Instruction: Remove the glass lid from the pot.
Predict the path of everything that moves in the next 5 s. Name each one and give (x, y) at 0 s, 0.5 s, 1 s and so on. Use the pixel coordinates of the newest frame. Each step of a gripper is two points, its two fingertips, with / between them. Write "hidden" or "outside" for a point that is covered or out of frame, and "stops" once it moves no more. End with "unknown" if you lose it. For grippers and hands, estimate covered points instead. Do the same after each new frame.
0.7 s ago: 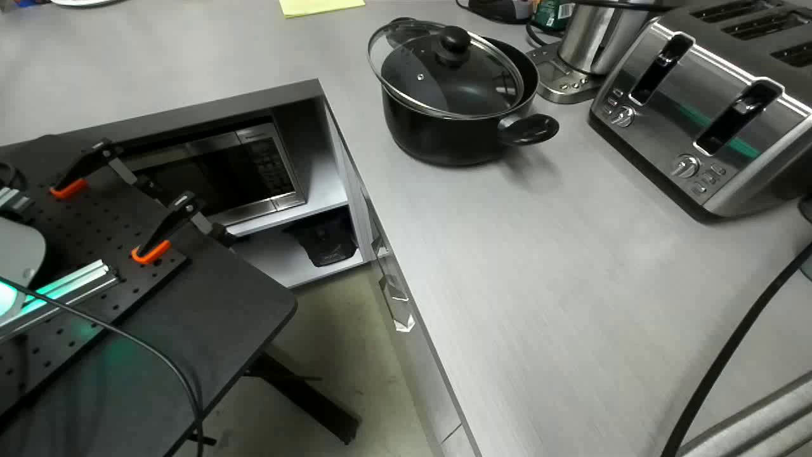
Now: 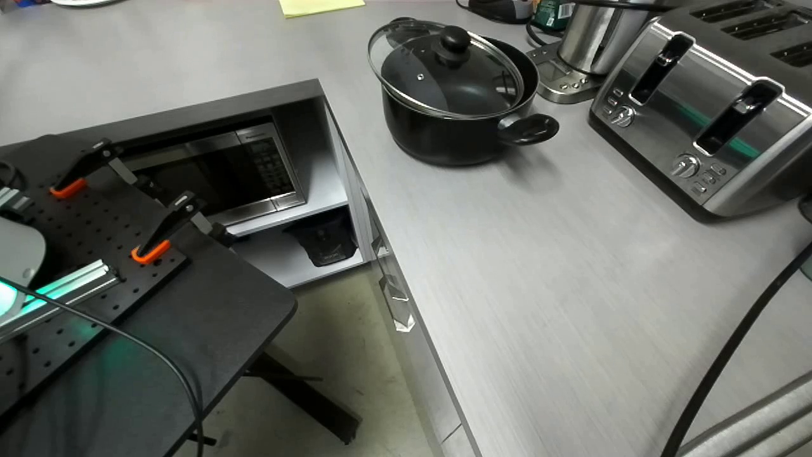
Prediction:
black robot gripper: outside outside outside outside outside outside (427, 6)/(456, 27) (429, 24)/(458, 54) (439, 34)/(463, 59) (445, 38)/(462, 57) (444, 35)/(458, 50)

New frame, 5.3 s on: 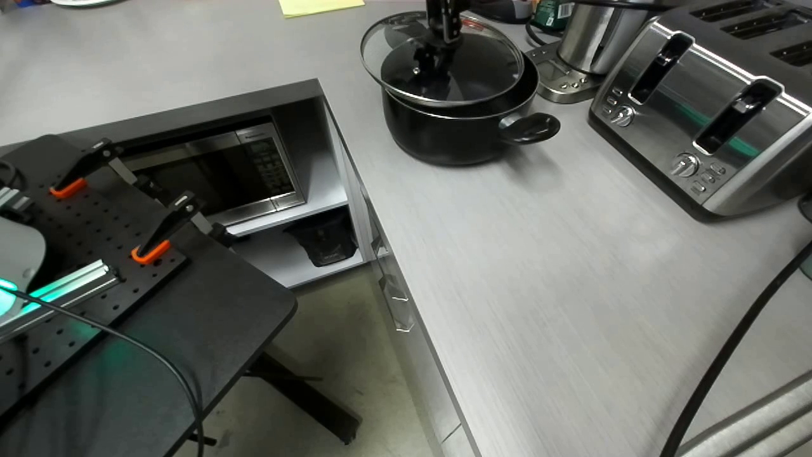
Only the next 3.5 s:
glass lid with black knob: (443, 58) (406, 8) hidden hidden (337, 27) (352, 32) (357, 53) (357, 58)
black robot gripper: (436, 28)/(452, 42) outside outside outside (326, 8)/(346, 8) (337, 14)/(360, 14) (344, 34)/(367, 34) (344, 38)/(367, 38)

